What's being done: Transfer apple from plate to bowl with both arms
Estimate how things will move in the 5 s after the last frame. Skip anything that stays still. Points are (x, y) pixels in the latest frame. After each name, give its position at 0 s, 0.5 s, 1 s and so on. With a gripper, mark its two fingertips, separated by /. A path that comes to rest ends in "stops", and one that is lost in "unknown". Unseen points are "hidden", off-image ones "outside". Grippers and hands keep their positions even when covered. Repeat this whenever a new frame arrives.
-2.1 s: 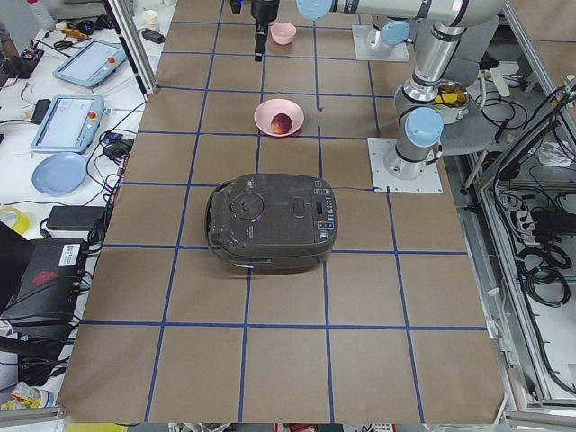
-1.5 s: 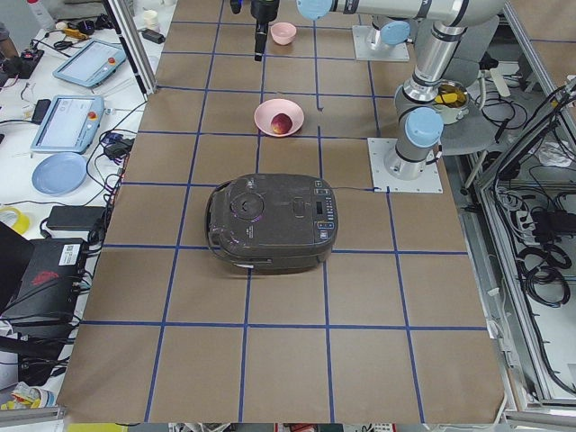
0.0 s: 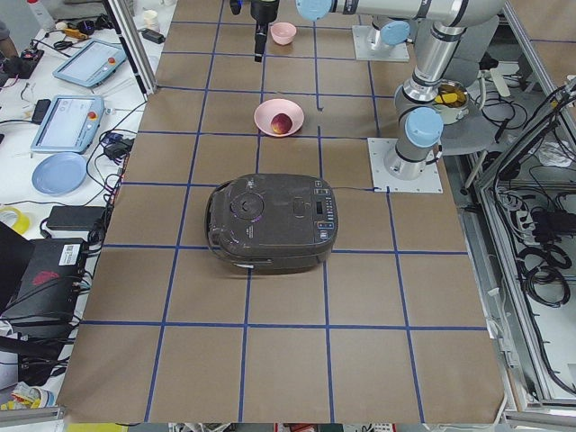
robot's left gripper: (258, 63)/(260, 46) (258, 63)/(260, 46) (258, 63)/(260, 46) (258, 64)/(260, 46) (259, 65)/(261, 48) (262, 73)/(266, 56) (261, 96)/(271, 81) (264, 117)/(276, 103) (266, 122)/(278, 108) stops
robot's right gripper: outside outside outside outside outside (279, 9)/outside (286, 23)/(283, 14) (287, 32)/(285, 23) (288, 36)/(286, 28) (287, 36)/(286, 33) (285, 34)/(285, 33)

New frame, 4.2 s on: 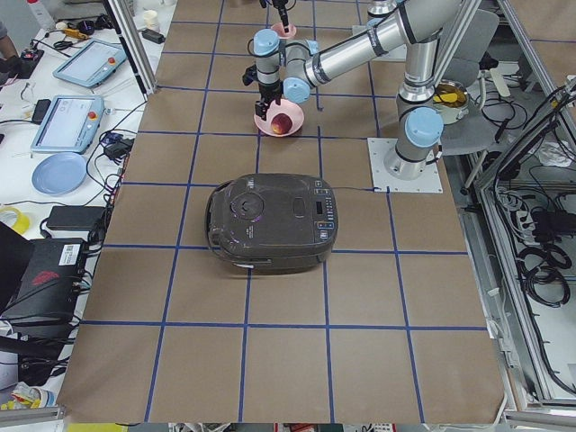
red apple: (281, 123) (281, 123) (281, 123) (281, 123) (281, 123) (280, 123) (278, 117) (272, 105) (268, 93) (270, 81) (274, 68)
small pink bowl: (283, 33) (284, 33) (284, 34) (284, 44) (284, 54) (284, 60) (284, 63) stops
robot's left gripper: (265, 122)/(278, 108) (265, 124)/(278, 110) (268, 127)/(281, 112) (271, 129)/(283, 114) (272, 130)/(283, 116) (273, 128)/(282, 117) (270, 125)/(279, 115) (265, 115)/(272, 104) (263, 100)/(266, 88) (264, 88)/(264, 75) (265, 73)/(264, 60)
robot's right gripper: (288, 37)/(286, 30) (286, 34)/(286, 34) (284, 34)/(284, 34) (283, 42)/(283, 41) (285, 54)/(285, 54) (287, 60)/(287, 59) (287, 61)/(287, 59) (283, 58)/(283, 52) (276, 37)/(276, 28) (274, 15)/(275, 5) (278, 7)/outside

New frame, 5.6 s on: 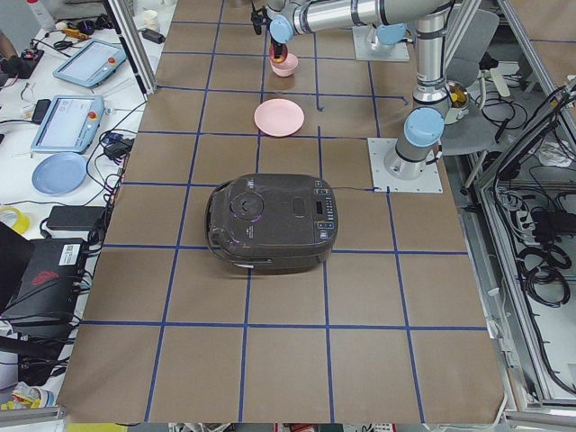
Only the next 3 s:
robot's left gripper: (277, 61)/(274, 48) (282, 63)/(279, 51) (283, 66)/(280, 54) (282, 63)/(279, 48) (272, 65)/(273, 49) (266, 70)/(268, 52) (264, 60)/(269, 44)

